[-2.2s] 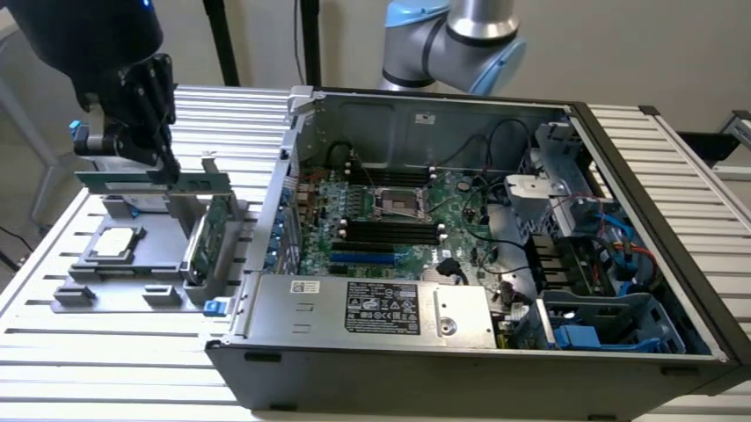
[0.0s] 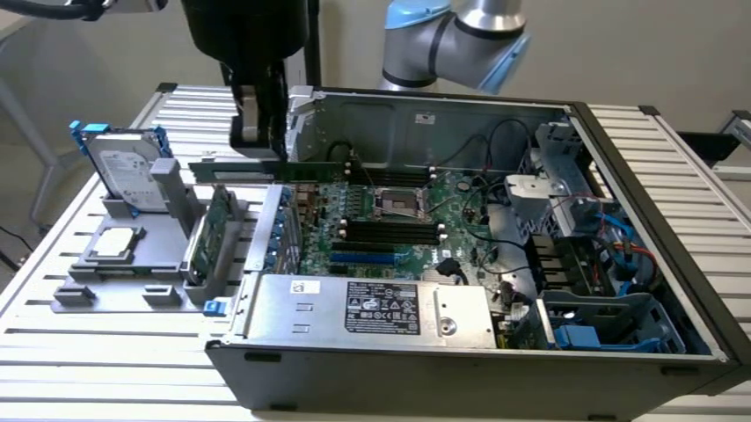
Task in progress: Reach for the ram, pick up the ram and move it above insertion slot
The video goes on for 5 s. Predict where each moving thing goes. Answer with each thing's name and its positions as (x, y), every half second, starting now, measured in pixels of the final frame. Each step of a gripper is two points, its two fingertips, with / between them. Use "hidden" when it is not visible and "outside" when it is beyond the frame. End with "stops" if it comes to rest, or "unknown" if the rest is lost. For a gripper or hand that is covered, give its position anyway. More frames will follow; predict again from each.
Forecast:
green RAM stick: (268, 172) (288, 172) (313, 171) (331, 166) (345, 159) (350, 147) (355, 135) (361, 125) (369, 121) (381, 121) (390, 121)
gripper: (312, 172)/(313, 174) (337, 171)/(337, 173) (361, 171)/(361, 173) (381, 168)/(382, 170) (387, 157)/(387, 159) (389, 145)/(389, 147) (390, 132)/(391, 134) (393, 122)/(393, 123) (401, 117)/(401, 119) (414, 117)/(414, 119) (419, 120)/(420, 122)

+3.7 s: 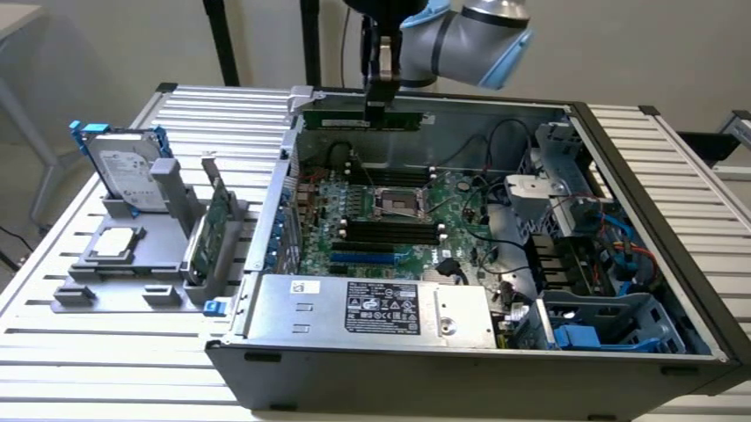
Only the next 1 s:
green RAM stick: (363, 121) (374, 121) (385, 121)
gripper: (395, 119)/(396, 121) (405, 117)/(406, 118) (417, 119)/(418, 120)

